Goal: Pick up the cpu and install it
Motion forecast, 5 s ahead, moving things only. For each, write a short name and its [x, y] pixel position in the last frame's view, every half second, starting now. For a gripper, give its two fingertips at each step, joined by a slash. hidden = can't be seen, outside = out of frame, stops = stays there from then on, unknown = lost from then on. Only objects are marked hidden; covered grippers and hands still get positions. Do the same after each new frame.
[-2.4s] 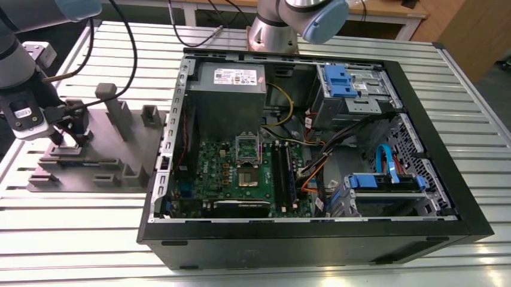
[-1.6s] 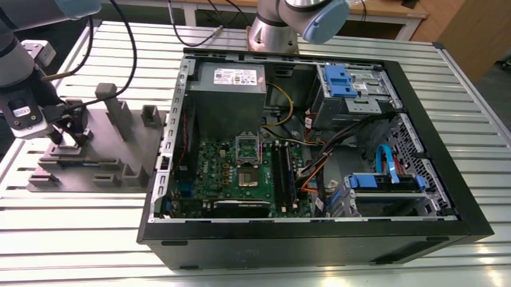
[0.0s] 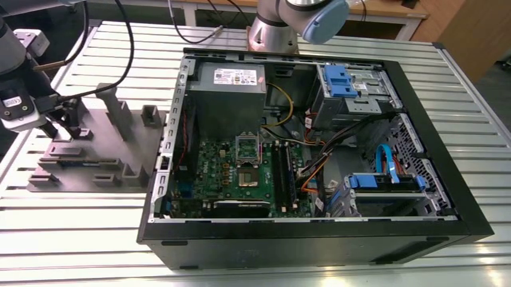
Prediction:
silver square CPU: [63, 135] [63, 135] [63, 134] [62, 134] [62, 133] [61, 133] [61, 133] [60, 132] [59, 130] stops
gripper: [77, 139]/[58, 139] [77, 139]/[57, 139] [77, 139]/[57, 139] [76, 138]/[57, 138] [76, 138]/[56, 138] [76, 137]/[56, 137] [75, 137]/[56, 137] [75, 136]/[55, 136] [73, 135]/[53, 135] stops

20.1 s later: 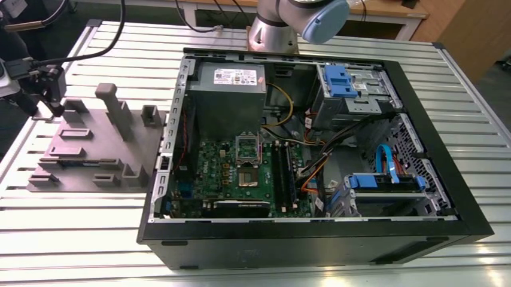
silver square CPU: [44, 113] [43, 112] [42, 112] [42, 111] [42, 111] [42, 111] [42, 111] [41, 110] [40, 109] [37, 106] [34, 102]
gripper: [59, 118]/[37, 117] [59, 117]/[37, 117] [59, 117]/[36, 116] [58, 116]/[36, 116] [58, 116]/[35, 115] [58, 116]/[35, 115] [57, 115]/[35, 115] [57, 115]/[34, 114] [56, 113]/[33, 113] [53, 110]/[30, 109] [51, 107]/[27, 106]

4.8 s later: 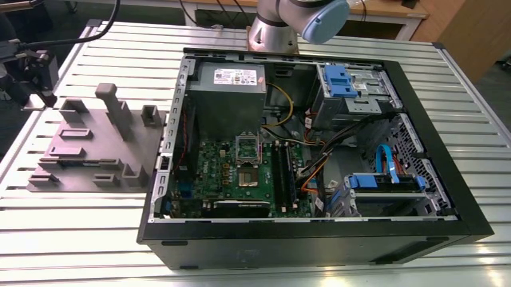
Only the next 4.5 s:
silver square CPU: [35, 104] [33, 101] [33, 100] [32, 100] [32, 99] [32, 99] [32, 99] [30, 97] [26, 93] [24, 89]
gripper: [51, 108]/[28, 107] [50, 106]/[27, 106] [50, 105]/[26, 105] [49, 105]/[25, 104] [49, 104]/[25, 104] [49, 104]/[25, 104] [49, 104]/[25, 104] [48, 103]/[24, 103] [44, 99]/[20, 98] [41, 95]/[16, 94]

